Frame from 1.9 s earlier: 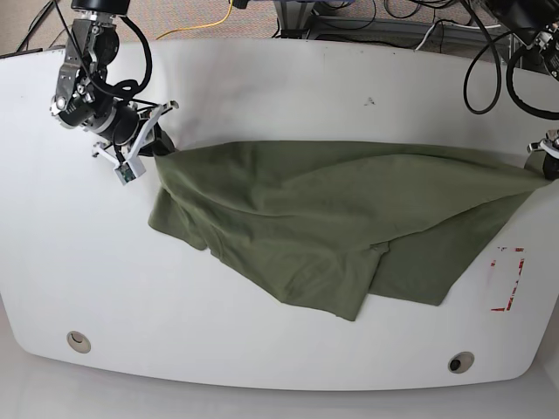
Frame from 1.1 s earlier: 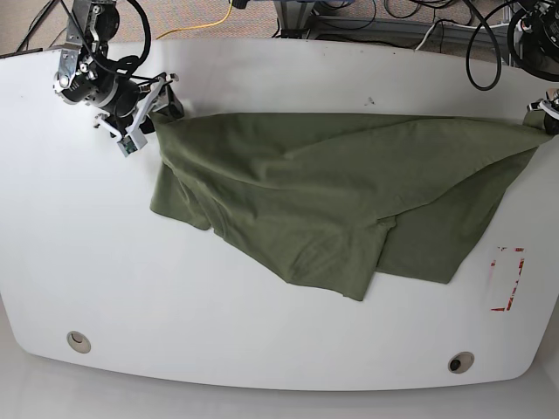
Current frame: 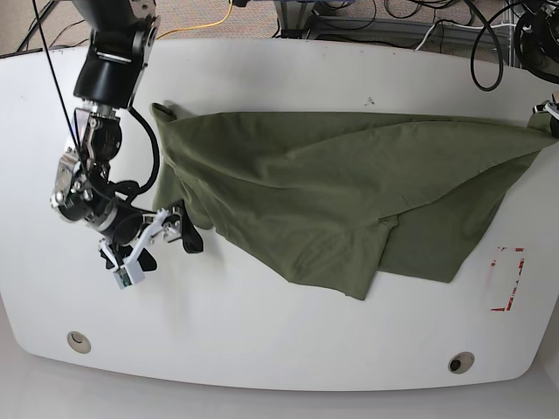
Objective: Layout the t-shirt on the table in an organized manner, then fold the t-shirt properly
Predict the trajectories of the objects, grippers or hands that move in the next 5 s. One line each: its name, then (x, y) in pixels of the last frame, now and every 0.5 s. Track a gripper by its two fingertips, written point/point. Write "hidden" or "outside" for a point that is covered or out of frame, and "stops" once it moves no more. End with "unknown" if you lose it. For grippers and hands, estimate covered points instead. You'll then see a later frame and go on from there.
robot's left gripper: (557, 140)/(557, 140) (557, 140)/(557, 140) (557, 141)/(556, 141) (556, 141)/(556, 141) (556, 141)/(556, 141) (550, 142)/(549, 142) (550, 142)/(550, 142) (552, 150)/(551, 150) (557, 186)/(557, 186) (542, 198)/(542, 198) (540, 199)/(539, 199)
robot's right gripper: (196, 251)/(154, 266) (235, 268)/(199, 277) (250, 257)/(215, 262) (291, 248)/(257, 256) (291, 246)/(269, 251) (280, 247)/(279, 247) (280, 255)/(279, 256) (254, 249)/(253, 249) (230, 196)/(229, 197) (226, 147)/(225, 148) (230, 144)/(228, 146)

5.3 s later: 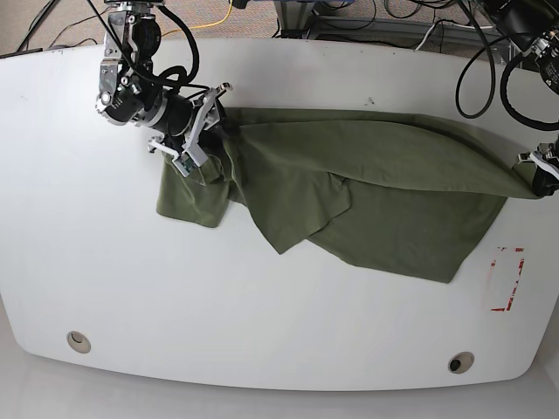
olive green t-shirt: (348, 180) (348, 180) (348, 180) (346, 190) (331, 238) (316, 286) (339, 353) (369, 392) (362, 364) (314, 297) (292, 251)
robot's left gripper: (540, 199)/(539, 199) (539, 198)/(539, 198) (539, 198)/(539, 198) (540, 200)/(539, 200) (555, 266)/(555, 266) outside outside outside outside (501, 344)/(500, 343) (501, 230)/(500, 230)
robot's right gripper: (235, 138)/(221, 148) (241, 147)/(220, 161) (244, 155)/(234, 160) (239, 170)/(238, 171) (214, 223)/(212, 224) (165, 323)/(164, 324) outside outside (76, 392)/(74, 393) (123, 251)/(121, 252) (153, 177)/(152, 177)

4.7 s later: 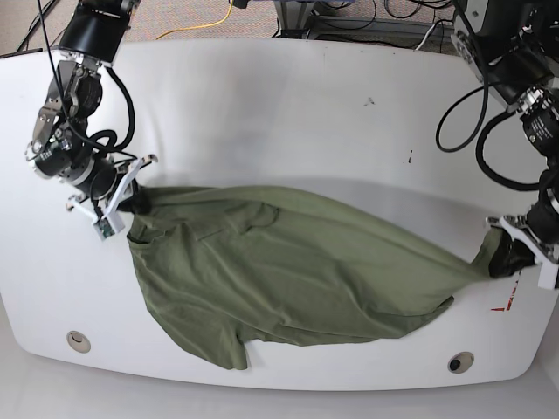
olive green t-shirt: (288, 267) (294, 241) (298, 217) (300, 199) (300, 192) (300, 191) (300, 191) (300, 192) (300, 191) (304, 185) (305, 186)
robot's left gripper: (495, 289)/(494, 289) (502, 205)/(501, 205) (503, 164)/(503, 164) (503, 143)/(502, 143) (504, 134)/(504, 133) (504, 133)/(503, 133) (504, 133)/(504, 133) (506, 146)/(506, 146) (507, 157)/(506, 156) (505, 121)/(504, 121) (508, 126)/(508, 126)
robot's right gripper: (142, 217)/(141, 217) (151, 162)/(150, 162) (157, 126)/(156, 126) (160, 101)/(159, 101) (178, 88)/(158, 96) (191, 91)/(160, 104) (195, 111)/(165, 122) (190, 113)/(182, 115) (186, 106)/(185, 106) (196, 90)/(195, 90) (195, 91)/(194, 91)

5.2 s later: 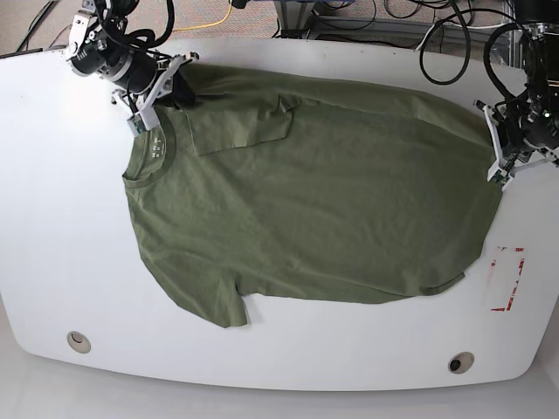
olive green t-shirt: (304, 188) (301, 194) (295, 202) stops
robot's left gripper: (498, 148)/(497, 147) (484, 175)/(483, 174) (497, 183)/(496, 183) (483, 187)/(483, 187) (474, 189)/(473, 188) (470, 190)/(469, 189) (486, 218)/(470, 199) (516, 238)/(495, 222) (538, 217)/(514, 208) (546, 215)/(522, 208) (538, 192)/(515, 186)
robot's right gripper: (191, 103)/(190, 103) (186, 130)/(185, 130) (169, 146)/(168, 146) (160, 147)/(159, 148) (160, 144)/(159, 145) (158, 140)/(150, 142) (170, 145)/(127, 162) (147, 125)/(103, 135) (153, 111)/(110, 116) (155, 118)/(117, 119) (140, 117)/(137, 117)

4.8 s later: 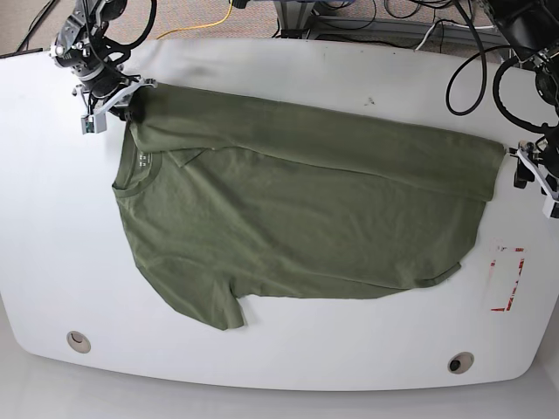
olive green t-shirt: (292, 201) (292, 201) (292, 201) (292, 201) (292, 184) (292, 168) (293, 153) (293, 147) stops
robot's left gripper: (542, 203)/(519, 196) (530, 180)/(509, 176) (504, 170)/(484, 165) (496, 170)/(478, 165) (486, 155)/(485, 155) (492, 112)/(491, 111) (489, 92)/(488, 91) (500, 97)/(482, 88) (521, 126)/(498, 114) (535, 212)/(510, 201) (503, 260)/(479, 252)
robot's right gripper: (142, 118)/(131, 118) (140, 117)/(137, 117) (140, 117)/(138, 117) (140, 117)/(137, 117) (137, 112)/(135, 112) (125, 87)/(122, 88) (123, 80)/(121, 80) (133, 77)/(103, 83) (136, 94)/(89, 107) (131, 176)/(85, 186) (150, 233)/(109, 238)

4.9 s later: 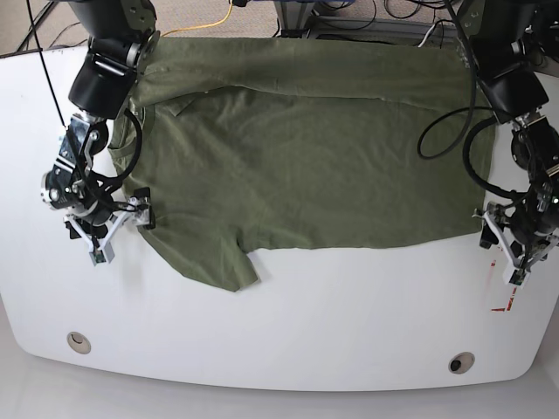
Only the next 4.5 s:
robot's left gripper: (515, 253)/(491, 245) (486, 262)/(463, 256) (481, 258)/(459, 252) (481, 252)/(459, 246) (495, 244)/(473, 241) (491, 232)/(470, 232) (484, 229)/(463, 231) (471, 235)/(455, 236) (461, 235)/(460, 235) (471, 248)/(470, 248)
robot's right gripper: (149, 229)/(107, 236) (160, 247)/(122, 247) (191, 250)/(153, 251) (193, 250)/(167, 251) (182, 246)/(181, 246) (182, 246)/(181, 246) (182, 245)/(181, 245) (182, 242)/(181, 243) (181, 243)/(181, 243) (164, 244)/(163, 244)

